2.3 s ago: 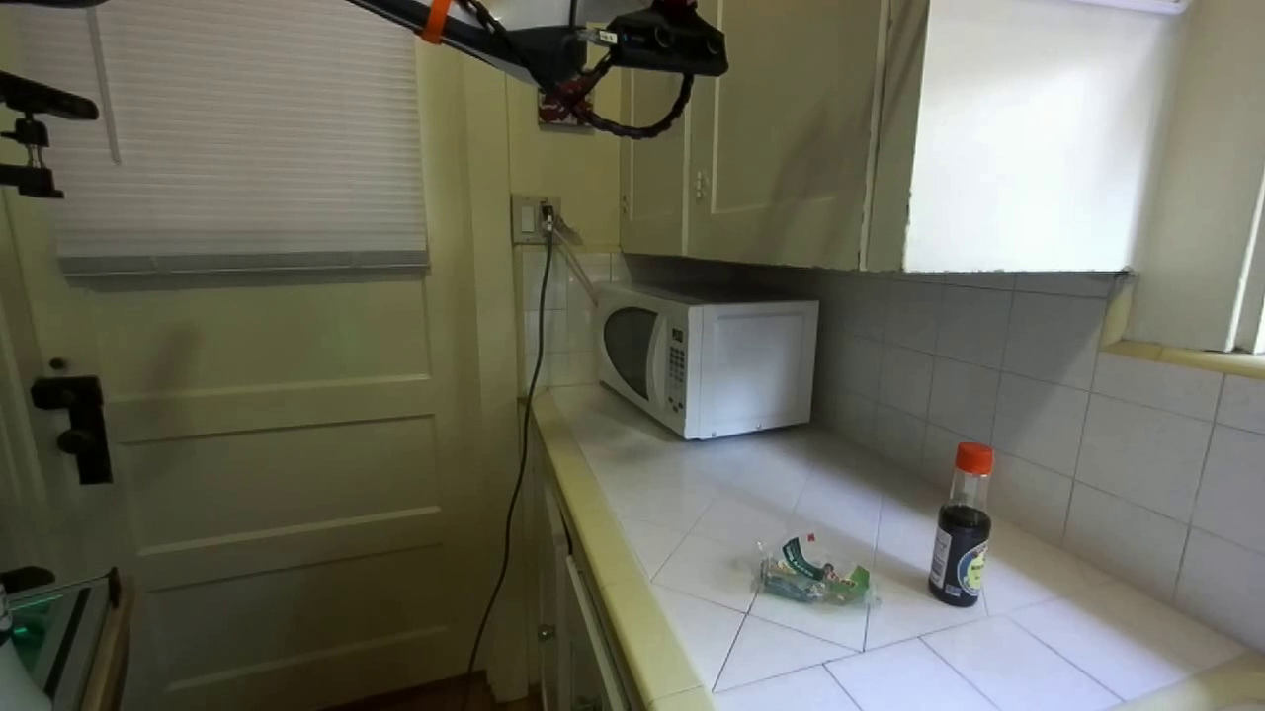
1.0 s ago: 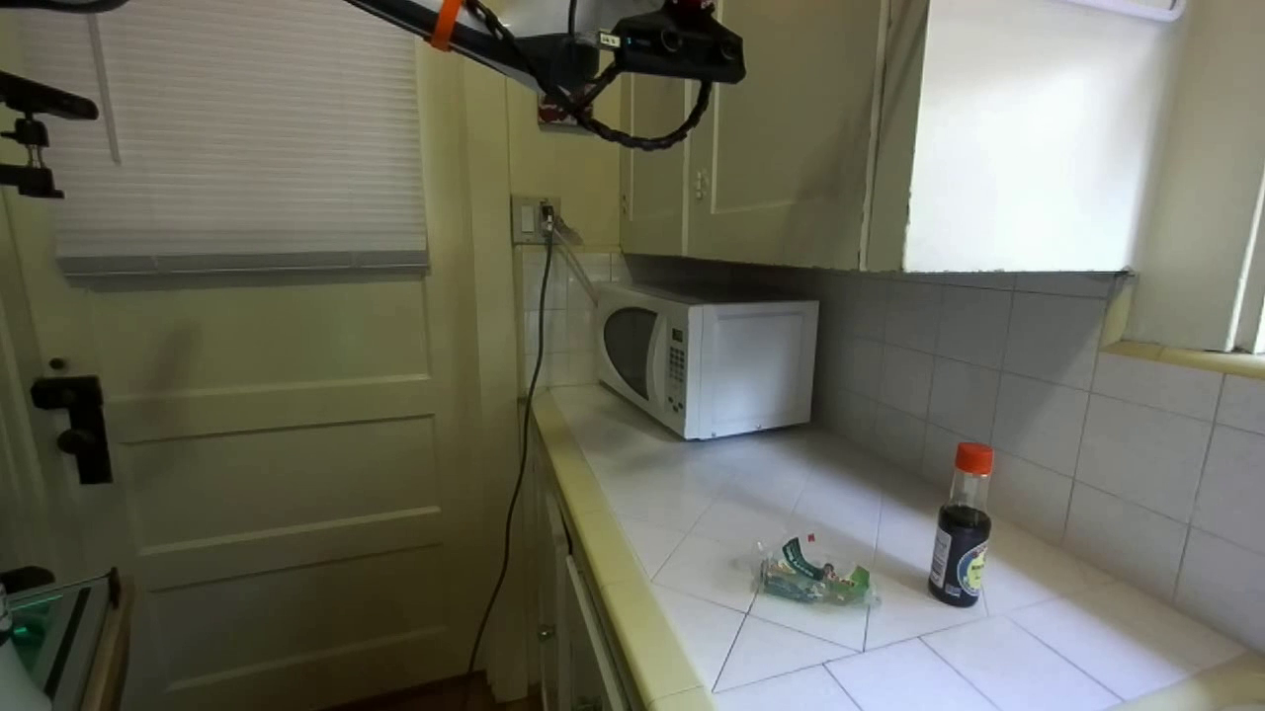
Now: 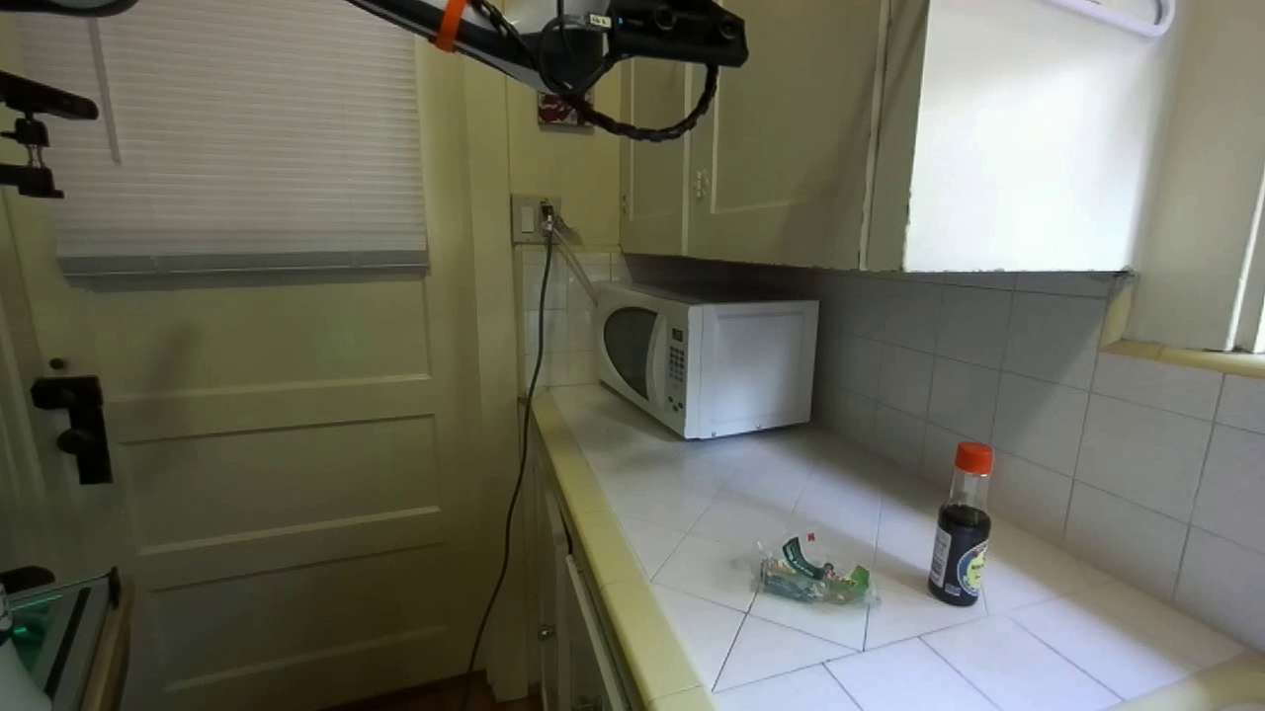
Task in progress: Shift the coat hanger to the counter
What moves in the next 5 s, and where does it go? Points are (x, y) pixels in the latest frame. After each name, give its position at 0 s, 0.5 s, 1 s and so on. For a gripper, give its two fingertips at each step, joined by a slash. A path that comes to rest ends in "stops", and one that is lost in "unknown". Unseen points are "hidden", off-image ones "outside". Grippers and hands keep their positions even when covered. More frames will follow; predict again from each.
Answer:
white plastic coat hanger: (1111, 8) (1161, 6) (1145, 5) (1131, 4) hidden hidden hidden hidden (443, 219) (505, 202) (567, 185)

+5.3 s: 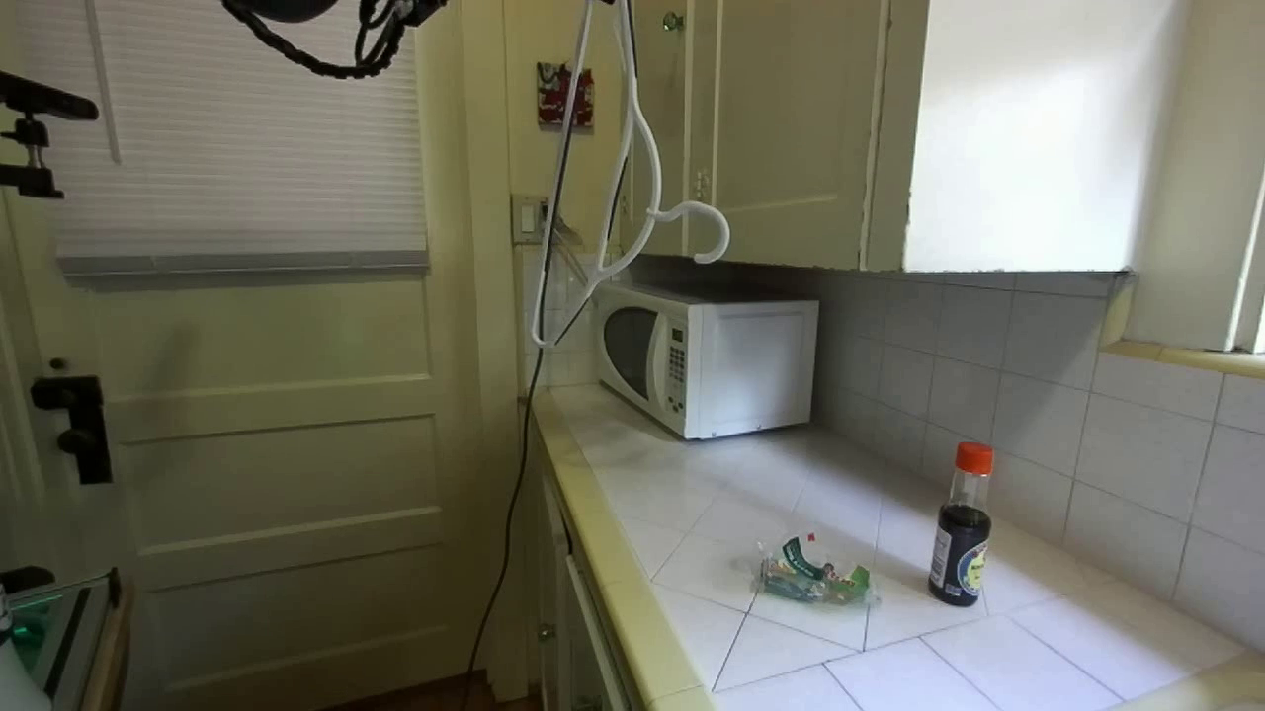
white plastic coat hanger: (609, 174) (634, 219) (658, 264) (679, 300) (683, 302) (671, 305) (674, 332) (660, 341) (636, 362) (676, 391) (712, 407)
gripper: outside (638, 98)/(637, 95) (660, 153)/(659, 150) (689, 171)/(688, 168) (688, 163)/(686, 161) (685, 165)/(684, 162) (672, 217)/(671, 214) (674, 230)/(672, 227) (668, 297)/(667, 294) (725, 314)/(726, 309) (811, 333)/(812, 327)

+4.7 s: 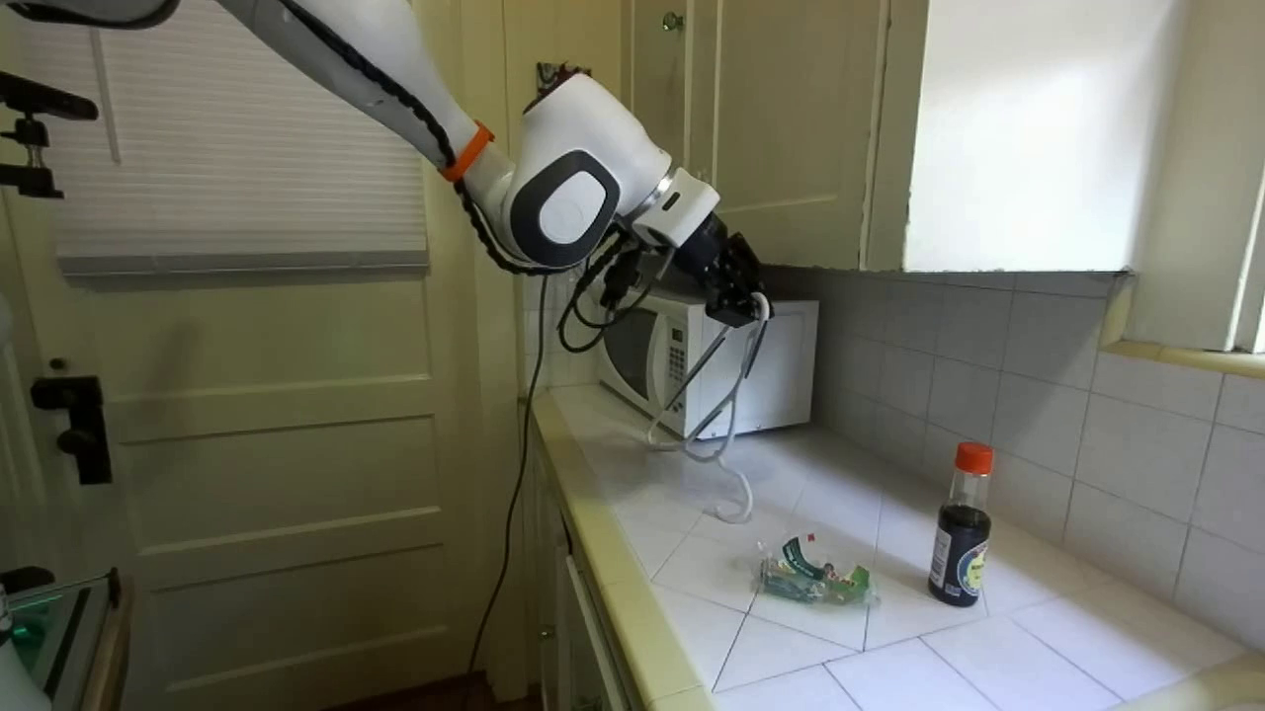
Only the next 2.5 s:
white plastic coat hanger: (714, 407) (710, 408) (703, 422) (691, 455) (678, 488) (672, 506)
gripper: (768, 321)/(768, 315) (802, 341)/(802, 336) (699, 374)/(699, 372) (677, 397)/(677, 397) (669, 413)/(671, 413) (649, 408)/(663, 414)

